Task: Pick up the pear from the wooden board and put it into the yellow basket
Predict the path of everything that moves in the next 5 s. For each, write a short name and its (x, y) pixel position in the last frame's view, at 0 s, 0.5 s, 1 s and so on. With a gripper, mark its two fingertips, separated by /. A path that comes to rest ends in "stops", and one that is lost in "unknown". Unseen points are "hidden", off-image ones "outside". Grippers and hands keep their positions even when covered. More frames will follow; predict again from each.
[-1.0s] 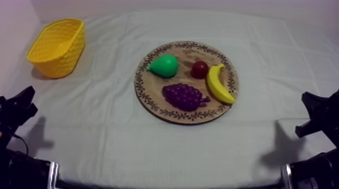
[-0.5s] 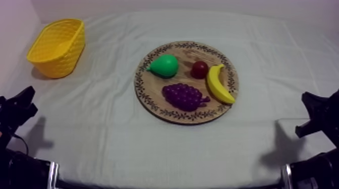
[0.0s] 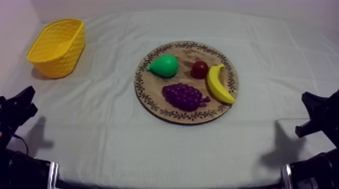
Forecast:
green toy pear: (164, 66) (164, 66) (164, 66) (164, 66) (164, 66) (164, 66) (164, 66) (164, 66) (164, 66) (163, 66) (152, 55)
robot's left gripper: (34, 91)/(34, 91) (33, 91)/(33, 91) (26, 75)/(26, 75) (25, 7)/(25, 7) outside outside (151, 18)/(164, 38) (149, 41)/(162, 68) (158, 54)/(168, 81) (162, 58)/(172, 82) (159, 57)/(167, 74)

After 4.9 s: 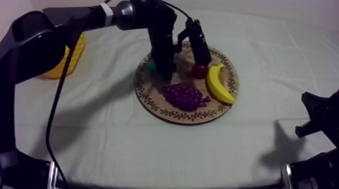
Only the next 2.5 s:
green toy pear: (160, 64) (117, 19) (56, 6) (57, 41) (51, 60) (51, 61)
robot's left gripper: (162, 60)/(169, 77) (117, 15)/(130, 28) (56, 2)/(71, 7) (41, 25)/(66, 28) (25, 30)/(34, 29) (25, 75)/(25, 75)

